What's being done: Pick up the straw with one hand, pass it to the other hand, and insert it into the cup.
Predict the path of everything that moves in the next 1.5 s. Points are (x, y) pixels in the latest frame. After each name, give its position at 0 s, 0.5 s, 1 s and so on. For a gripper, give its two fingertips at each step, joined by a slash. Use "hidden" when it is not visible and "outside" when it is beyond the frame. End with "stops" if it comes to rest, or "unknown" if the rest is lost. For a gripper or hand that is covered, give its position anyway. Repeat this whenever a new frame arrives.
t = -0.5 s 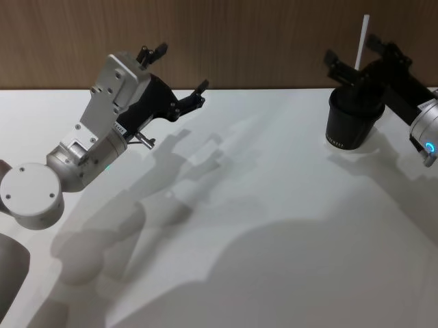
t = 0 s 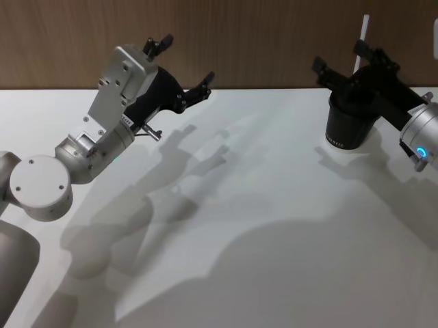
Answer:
robot's left gripper: (171, 36)/(211, 72) (181, 29)/(220, 66) (184, 27)/(223, 65) (185, 27)/(224, 64)

